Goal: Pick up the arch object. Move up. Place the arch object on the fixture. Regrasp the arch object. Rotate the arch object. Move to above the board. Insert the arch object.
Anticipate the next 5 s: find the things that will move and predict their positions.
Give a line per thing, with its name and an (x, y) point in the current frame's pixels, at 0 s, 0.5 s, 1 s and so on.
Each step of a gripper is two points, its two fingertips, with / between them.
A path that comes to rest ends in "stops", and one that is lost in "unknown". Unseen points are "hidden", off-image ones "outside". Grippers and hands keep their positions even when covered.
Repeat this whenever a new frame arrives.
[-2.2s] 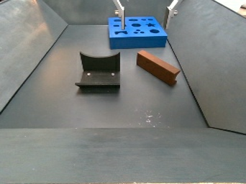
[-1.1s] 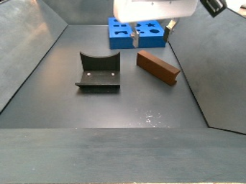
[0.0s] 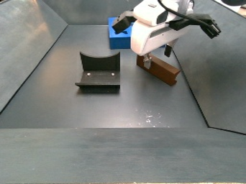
brown arch-shaped block: (158, 68) (158, 68) (158, 68) (161, 66) (164, 65) (164, 61) (164, 57) (165, 53) (165, 51) (166, 48) (166, 44)
gripper: (148, 66)/(165, 56) (149, 66)/(166, 57) (152, 67)/(169, 58) (157, 65)/(165, 61) (158, 65)/(165, 61) (157, 63)/(165, 59) (158, 56)/(165, 53) (158, 52)/(166, 48) (159, 51)/(166, 47) (158, 49)/(166, 45) (159, 43)/(167, 40)

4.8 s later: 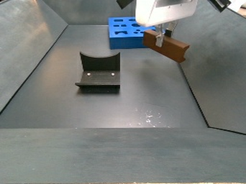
brown arch-shaped block: (166, 46) (167, 41) (169, 35) (171, 26) (170, 18) (160, 18) (148, 19) (135, 20) (120, 24) (112, 31) (104, 37)
gripper: (159, 45)/(167, 42) (160, 40)/(167, 37) (161, 34)/(169, 32) (163, 26)/(171, 23) (163, 15)/(172, 13) (150, 15)/(164, 14) (137, 16)/(152, 17) (126, 17)/(141, 18) (108, 19)/(123, 20) (94, 18)/(108, 18) (91, 21)/(106, 21)

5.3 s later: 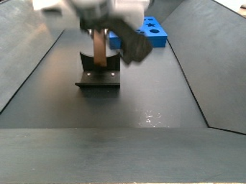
brown arch-shaped block: (100, 41) (99, 55) stops
gripper: (92, 36)/(106, 36) (92, 53)/(104, 53) (91, 54)/(104, 53) (81, 43)/(110, 43) (76, 19)/(109, 18) outside outside outside outside outside outside

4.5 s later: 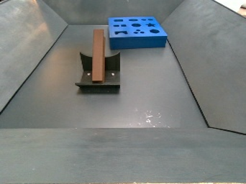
gripper: outside outside outside outside outside outside outside outside (88, 11)/(120, 8) (88, 32)/(117, 30) (92, 46)/(109, 44)

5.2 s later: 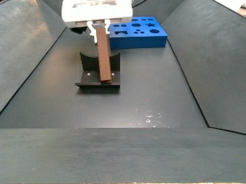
brown arch-shaped block: (104, 55) (113, 44) (124, 28) (140, 17) (157, 14) (164, 13) (161, 15) (157, 17) (157, 18) stops
gripper: (96, 45)/(109, 44) (103, 33)/(117, 32) (112, 13)/(128, 12) outside outside outside outside outside outside outside/(166, 1) outside/(166, 1)

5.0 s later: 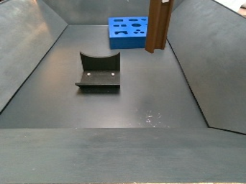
brown arch-shaped block: (159, 19) (159, 19) (158, 19) (158, 27) (156, 37) (154, 48) (153, 54) stops
gripper: outside/(166, 1) outside/(164, 2) outside/(162, 2) (156, 11)/(160, 16) (154, 31)/(156, 37) (152, 39)/(154, 46) (152, 39)/(154, 46) (151, 30)/(156, 44) (154, 12)/(161, 22) (150, 13)/(167, 23) (146, 14)/(172, 22)

